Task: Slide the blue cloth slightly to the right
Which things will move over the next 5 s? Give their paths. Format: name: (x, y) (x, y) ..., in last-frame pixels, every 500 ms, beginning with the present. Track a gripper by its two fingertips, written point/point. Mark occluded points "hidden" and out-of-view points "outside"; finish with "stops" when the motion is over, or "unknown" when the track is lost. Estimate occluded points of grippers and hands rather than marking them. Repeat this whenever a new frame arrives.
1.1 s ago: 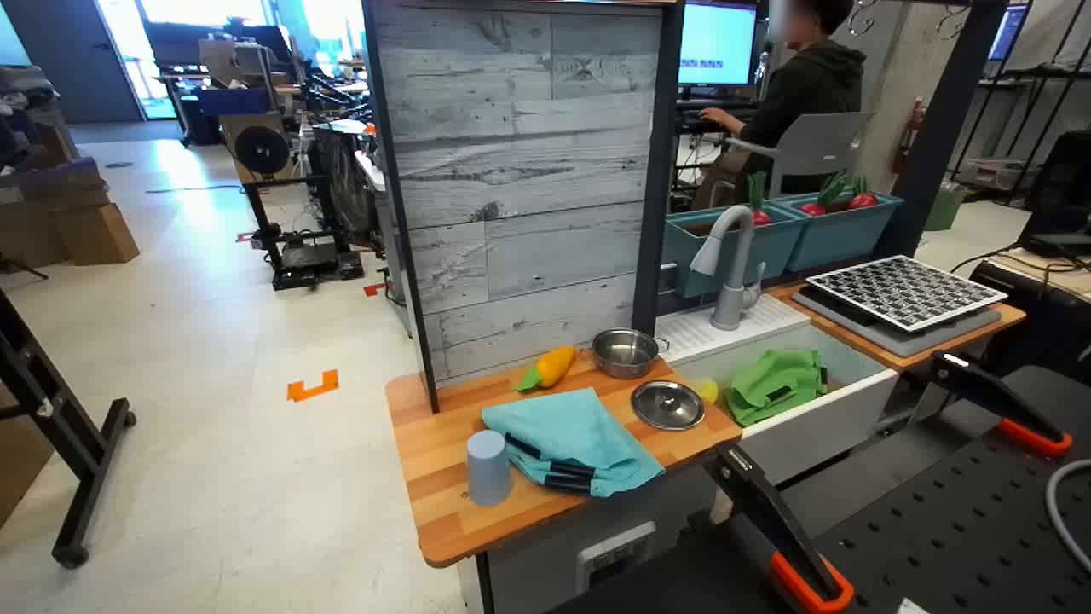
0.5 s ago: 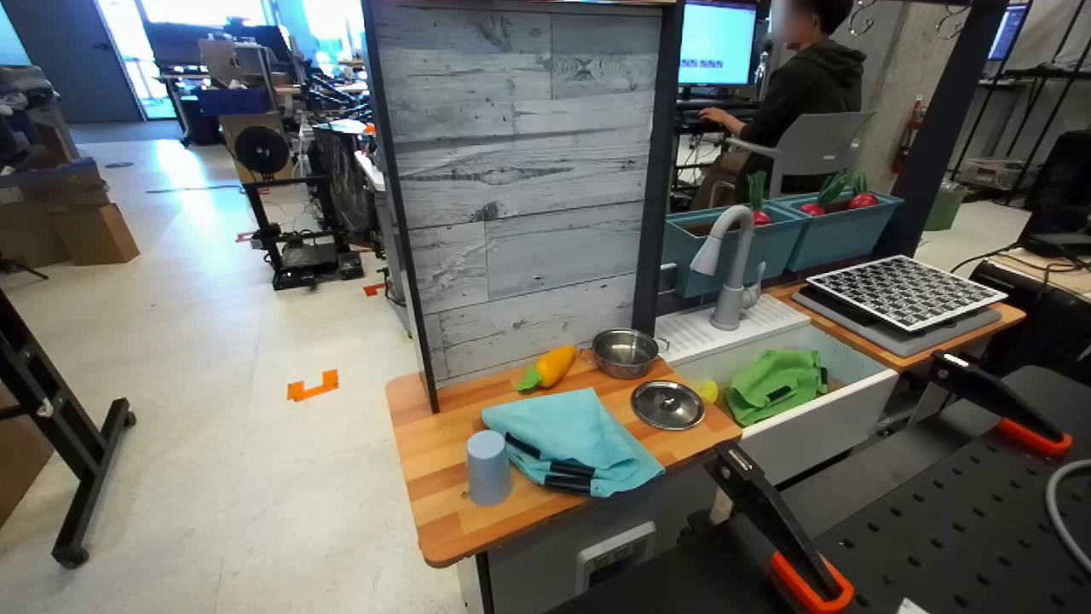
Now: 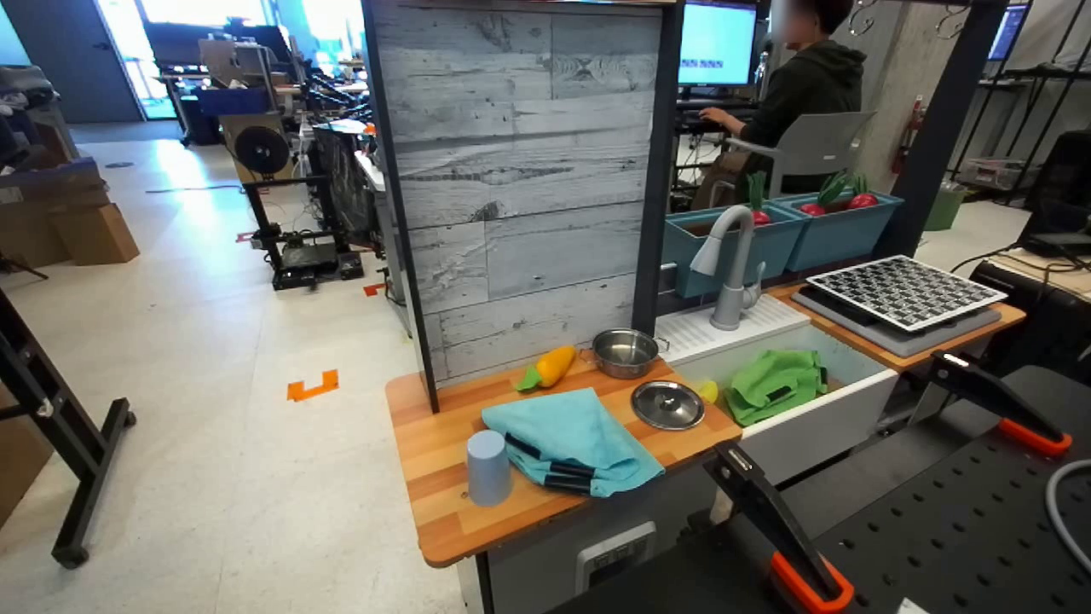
blue cloth: (571, 442) (571, 442) (571, 442) (571, 442) (571, 442) (571, 441) (571, 441) (571, 440) (579, 435) (593, 436) (615, 442)
gripper: outside (941, 8)/(790, 48) (756, 145)/(634, 160) (688, 245)/(596, 250) (632, 329)/(553, 325) (616, 391)/(545, 388) (595, 426)/(525, 425) (584, 435)/(516, 436) (594, 428)/(526, 430) (604, 432)/(538, 433) (628, 445)/(561, 446)

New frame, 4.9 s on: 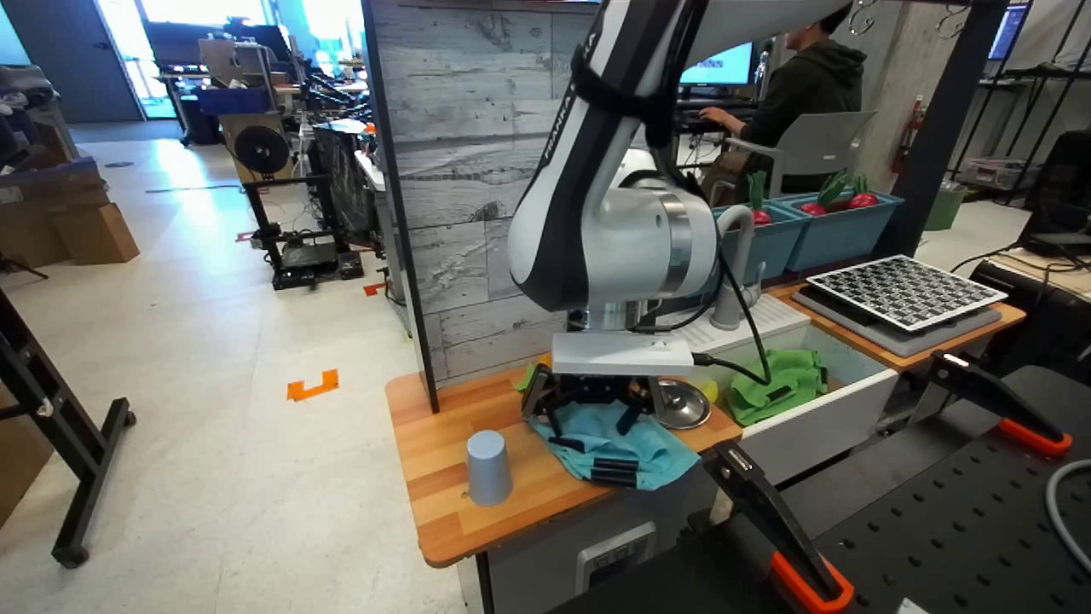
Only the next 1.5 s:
gripper: (624, 443)/(557, 444) (644, 446)/(578, 446) (644, 435)/(579, 434) (628, 400)/(562, 398)

